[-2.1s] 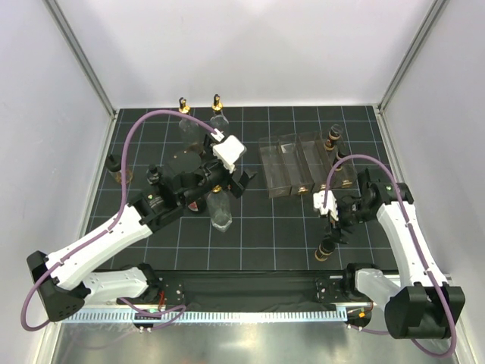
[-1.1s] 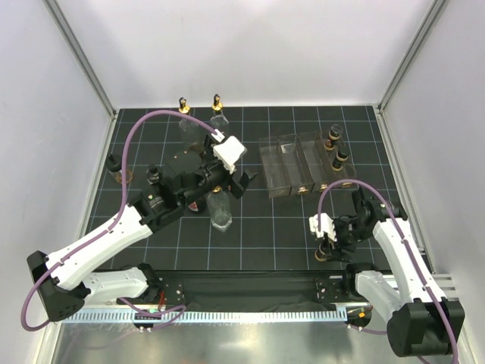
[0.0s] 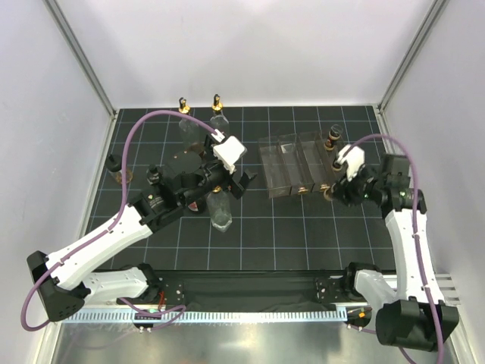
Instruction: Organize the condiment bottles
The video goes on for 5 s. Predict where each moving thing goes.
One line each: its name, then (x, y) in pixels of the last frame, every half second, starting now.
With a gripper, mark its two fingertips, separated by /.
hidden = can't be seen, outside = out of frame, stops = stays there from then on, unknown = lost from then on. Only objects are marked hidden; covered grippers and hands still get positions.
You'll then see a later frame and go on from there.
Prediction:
small black-capped spice jar: (334, 190) (349, 163) (348, 163) (346, 170) stops
robot's left gripper: (233, 148)/(256, 173) (234, 149)/(257, 174) (235, 149)/(257, 174) (235, 150)/(257, 175) (236, 150)/(258, 176) (235, 150)/(257, 176) (212, 136)/(240, 159) (157, 154)/(190, 165) (144, 181)/(177, 186) (155, 192)/(185, 197) (167, 198)/(196, 203)
robot's right gripper: (334, 193)/(343, 185) (348, 162)/(359, 159) (346, 160)/(357, 158) (343, 167)/(353, 165) (340, 167)/(359, 163) (337, 171)/(358, 159) (319, 197)/(334, 184) (318, 199)/(332, 184) (314, 203)/(326, 187) (308, 208)/(319, 190) (308, 208)/(319, 191)

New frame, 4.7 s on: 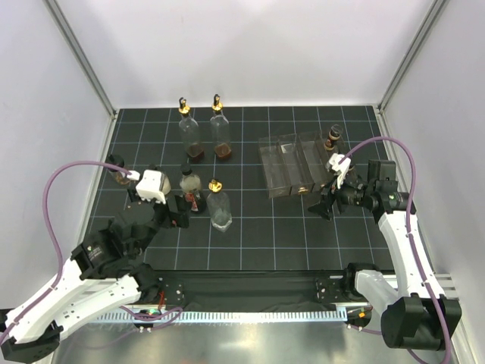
clear glass bottle with gold spout: (219, 207) (219, 207) (219, 207) (219, 207) (219, 207) (219, 207) (222, 209) (228, 212) (229, 213) (235, 213) (254, 205)
robot's left gripper: (162, 197)/(191, 202) (171, 199)/(199, 203) (179, 199)/(206, 202) (193, 196)/(218, 201) (207, 189)/(228, 197) (213, 188)/(229, 193) (217, 186)/(227, 189) (221, 186)/(229, 190) (224, 187)/(231, 191) (229, 187)/(237, 191) (250, 179)/(257, 184)
robot's right gripper: (308, 208)/(319, 191) (308, 208)/(319, 191) (308, 208)/(319, 191) (308, 209)/(319, 191) (308, 209)/(319, 191) (308, 209)/(319, 192) (308, 209)/(319, 192) (308, 209)/(319, 192) (308, 209)/(318, 192) (300, 216)/(307, 197) (280, 207)/(287, 183)

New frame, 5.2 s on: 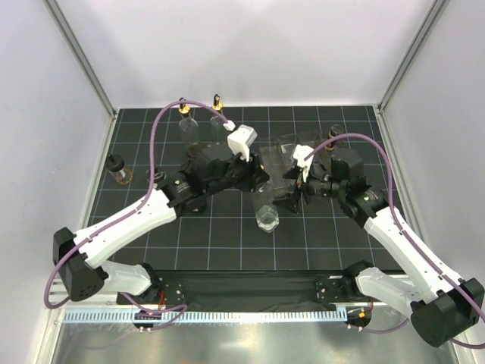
clear glass bottle with gold spout: (264, 201) (280, 189) (284, 187) (286, 188) (293, 184) (307, 163) (316, 141) (320, 128) (318, 120) (318, 121) (317, 128)
robot's left gripper: (260, 172)/(268, 176) (274, 161)/(283, 163) (277, 157)/(286, 160) (261, 145)/(287, 150) (237, 128)/(265, 137) (210, 148)/(238, 165) (210, 160)/(237, 178) (210, 164)/(236, 182) stops
robot's right gripper: (273, 201)/(282, 177) (270, 190)/(285, 167) (271, 186)/(281, 173) (276, 189)/(286, 175) (282, 192)/(291, 178) (299, 160)/(311, 148) (309, 137)/(323, 128) (313, 126)/(327, 118) (310, 117)/(324, 111) (310, 119)/(324, 114) (309, 125)/(323, 121)

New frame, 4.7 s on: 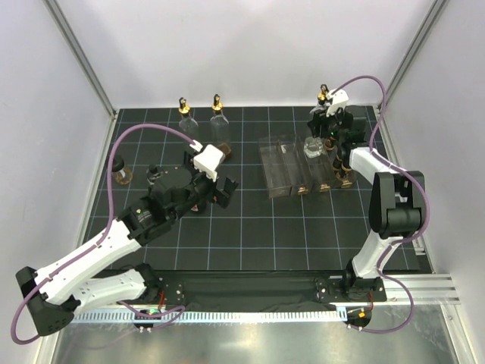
robot's left gripper: (211, 164)/(237, 182) (211, 164)/(237, 182) (212, 165)/(238, 183) (211, 164)/(237, 182) (211, 164)/(237, 182) (211, 164)/(237, 182) (200, 153)/(228, 164) (197, 134)/(224, 136) (204, 119)/(227, 116) (205, 115)/(227, 111) (208, 117)/(228, 115)
robot's right gripper: (310, 123)/(323, 118) (309, 126)/(323, 122) (307, 129)/(329, 120) (311, 131)/(336, 118) (317, 155)/(342, 139) (315, 176)/(338, 156) (313, 188)/(333, 167) (312, 190)/(331, 169) (316, 187)/(337, 168) (322, 181)/(345, 165) (322, 181)/(346, 164)

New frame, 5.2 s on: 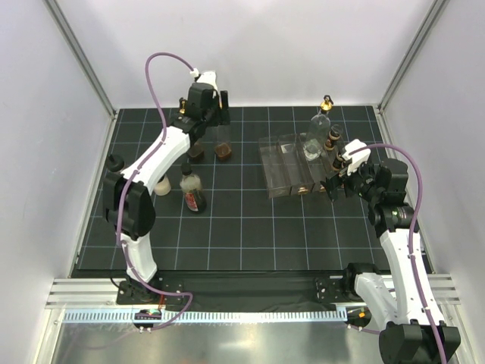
gold-spouted glass bottle with brown sauce: (221, 132) (221, 132) (222, 133) (229, 142) (244, 163) (254, 179) (257, 184) (260, 190) (266, 201) (270, 205) (273, 206)
robot's left gripper: (208, 114)/(227, 114) (214, 111)/(226, 112) (220, 111)/(228, 112) (221, 114)/(230, 116) (243, 134)/(250, 138) (257, 148)/(264, 152) (260, 151)/(267, 155) (256, 151)/(269, 158) (241, 139)/(263, 152) (233, 123)/(258, 137) (218, 114)/(246, 128)
robot's right gripper: (322, 181)/(346, 164) (322, 181)/(346, 164) (321, 181)/(344, 164) (308, 199)/(322, 175) (285, 200)/(290, 171) (261, 184)/(270, 158) (249, 186)/(255, 165) (251, 188)/(253, 173) (259, 203)/(260, 188) (262, 208)/(263, 192) (265, 210)/(267, 195)

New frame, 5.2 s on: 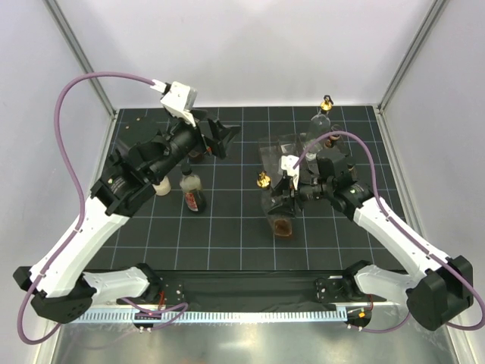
gold-spouted glass bottle with brown sauce: (276, 206) (294, 195) (313, 173) (321, 149) (321, 142) stops
robot's left gripper: (208, 112)/(238, 126) (186, 122)/(218, 135) (186, 148)/(216, 162) (188, 151)/(218, 165) (188, 151)/(217, 164) (187, 151)/(216, 164) (187, 151)/(216, 164) (187, 151)/(216, 164) (187, 151)/(216, 164) (187, 151)/(216, 163) (182, 146)/(210, 154)
robot's right gripper: (268, 210)/(270, 194) (283, 201)/(287, 186) (306, 171)/(316, 158) (315, 143)/(328, 133) (313, 137)/(326, 128) (314, 137)/(327, 128) (316, 139)/(329, 132) (317, 137)/(330, 131) (316, 139)/(330, 133) (315, 140)/(340, 127) (317, 159)/(340, 142)

